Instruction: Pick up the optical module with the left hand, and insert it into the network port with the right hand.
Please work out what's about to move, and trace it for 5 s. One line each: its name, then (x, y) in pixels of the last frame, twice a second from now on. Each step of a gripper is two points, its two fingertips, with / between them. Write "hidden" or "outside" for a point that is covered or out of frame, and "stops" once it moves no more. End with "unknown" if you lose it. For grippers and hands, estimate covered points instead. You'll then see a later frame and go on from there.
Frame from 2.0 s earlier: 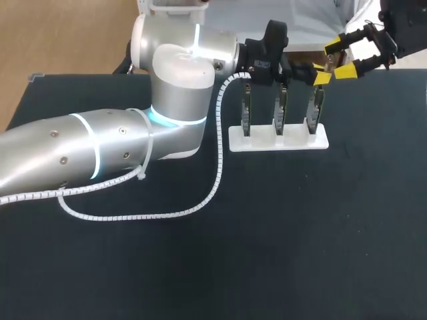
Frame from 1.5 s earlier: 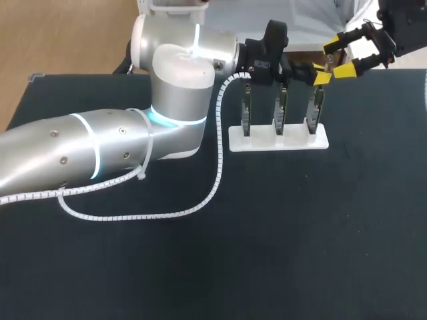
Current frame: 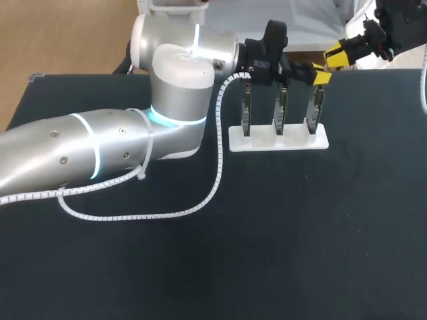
small silver optical module: (326, 67) (324, 68) (323, 69) (324, 70) (325, 72) (326, 72) (326, 73) (326, 72) (324, 71) (322, 74) (322, 75)
robot's left gripper: (326, 75)/(328, 77) (325, 72)/(330, 81) (323, 67)/(332, 86) (313, 65)/(323, 85) (307, 68)/(317, 89) (305, 69)/(315, 89) (308, 70)/(317, 91) (310, 68)/(318, 88) stops

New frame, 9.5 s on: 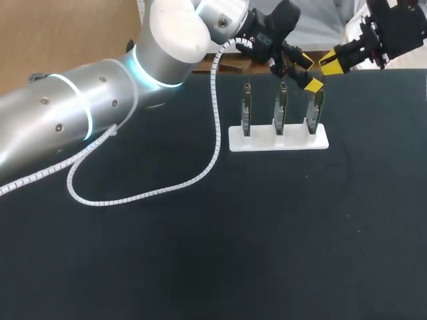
robot's right gripper: (322, 70)/(321, 66) (322, 73)/(321, 69) (322, 75)/(321, 71) (321, 77)/(320, 72) (328, 81)/(322, 59) (341, 80)/(330, 57) (335, 68)/(330, 58) (325, 65)/(325, 65) (320, 66)/(320, 66) (320, 71)/(320, 71) (318, 75)/(318, 75)

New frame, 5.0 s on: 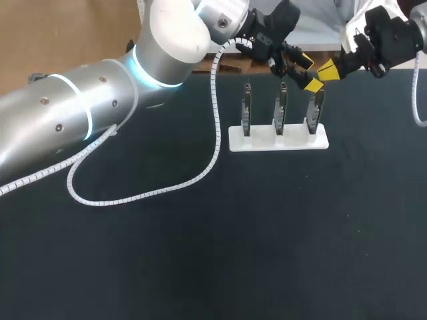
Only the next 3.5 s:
robot's left gripper: (310, 67)/(318, 87) (310, 67)/(318, 87) (310, 67)/(318, 87) (310, 67)/(318, 87) (310, 67)/(318, 87) (310, 67)/(318, 87) (311, 64)/(319, 85) (305, 10)/(313, 38)
robot's right gripper: (318, 75)/(318, 75) (318, 76)/(318, 76) (317, 79)/(317, 79) (316, 80)/(316, 80) (316, 81)/(316, 81) (316, 75)/(316, 75) (321, 68)/(321, 68) (332, 53)/(332, 53)

